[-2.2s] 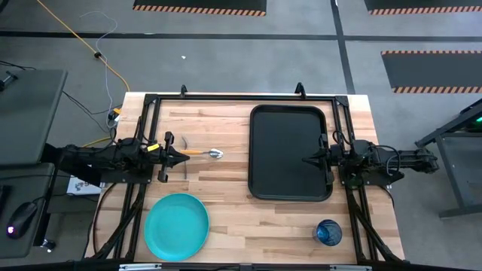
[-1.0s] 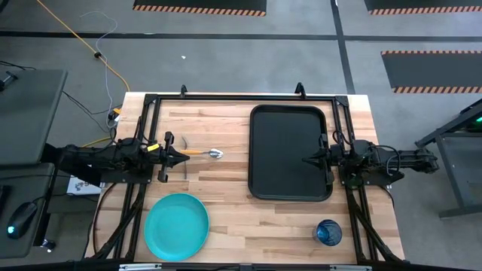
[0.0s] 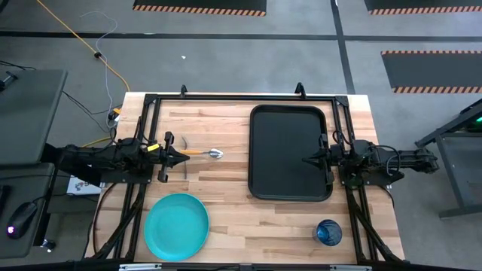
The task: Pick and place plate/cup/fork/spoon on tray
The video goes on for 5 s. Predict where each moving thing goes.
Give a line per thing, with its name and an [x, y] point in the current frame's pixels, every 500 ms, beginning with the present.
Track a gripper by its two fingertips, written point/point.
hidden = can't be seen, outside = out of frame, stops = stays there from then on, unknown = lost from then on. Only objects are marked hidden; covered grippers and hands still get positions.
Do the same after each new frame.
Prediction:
right gripper: [303, 159]/[303, 160] [303, 159]/[303, 160] [303, 159]/[303, 160] [303, 159]/[303, 160] [303, 159]/[303, 160] [303, 159]/[303, 160] [303, 159]/[303, 160] [303, 159]/[303, 160] [306, 155]/[306, 156] [316, 145]/[316, 147] [291, 162]/[292, 164]

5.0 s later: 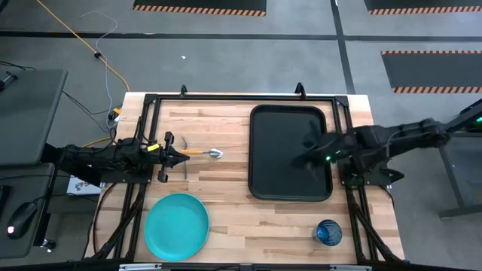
blue translucent cup: [328, 233] [328, 233] [328, 233] [328, 233] [324, 233] [316, 233] [308, 233] [291, 212] [290, 140] [306, 117] [305, 117]
right gripper: [291, 162]/[292, 164] [311, 212]/[320, 220] [314, 222]/[326, 230] [318, 228]/[329, 236] [317, 229]/[326, 235] [312, 228]/[319, 235] [306, 228]/[312, 234] [292, 207]/[296, 213] [288, 136]/[288, 143] [302, 112]/[302, 117] [302, 112]/[303, 117]

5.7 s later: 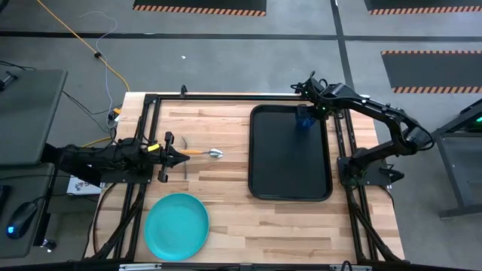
left gripper: [190, 157]/[190, 158] [190, 157]/[190, 158] [190, 157]/[190, 158] [190, 157]/[190, 158] [190, 157]/[190, 158] [190, 157]/[190, 158] [189, 155]/[189, 156] [193, 143]/[195, 150] [196, 143]/[198, 153] [198, 146]/[197, 156] [199, 149]/[199, 152]
right gripper: [303, 112]/[304, 117] [303, 112]/[304, 118] [304, 112]/[304, 118] [303, 107]/[303, 118] [292, 107]/[291, 119] [276, 114]/[274, 125] [269, 130]/[270, 141] [266, 138]/[267, 150] stops

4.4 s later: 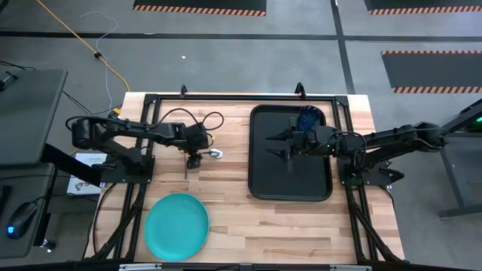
spoon with wooden handle: [202, 153] [202, 152] [209, 141] [212, 149] [214, 158] [217, 165] [219, 164] [225, 161] [253, 154] [287, 156] [283, 158]
left gripper: [198, 145]/[197, 157] [198, 150]/[198, 154] [204, 140]/[204, 144] [210, 149]/[209, 153] [216, 161]/[214, 164] [220, 169]/[218, 173] [221, 168]/[219, 171] [222, 163]/[220, 168] [224, 144]/[222, 151] [223, 125]/[222, 136] [224, 127]/[223, 137]
right gripper: [265, 138]/[265, 150] [265, 138]/[265, 150] [266, 135]/[266, 146] [254, 139]/[255, 150] [240, 144]/[242, 155] [230, 149]/[231, 159] [229, 152]/[230, 160] [231, 152]/[233, 157] [258, 149]/[259, 151] [297, 152]/[298, 154] [299, 153]/[299, 156]

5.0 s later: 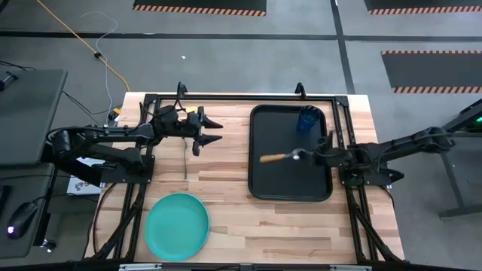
spoon with wooden handle: [282, 157] [284, 182] [282, 189] [281, 186] stops
right gripper: [299, 151]/[299, 154] [300, 178]/[301, 181] [297, 187]/[298, 190] [296, 185]/[297, 189] [297, 183]/[297, 188] [295, 183]/[295, 191] [298, 181]/[298, 192] [294, 173]/[293, 184] [283, 161]/[282, 172] [272, 148]/[270, 160] [264, 137]/[265, 149]

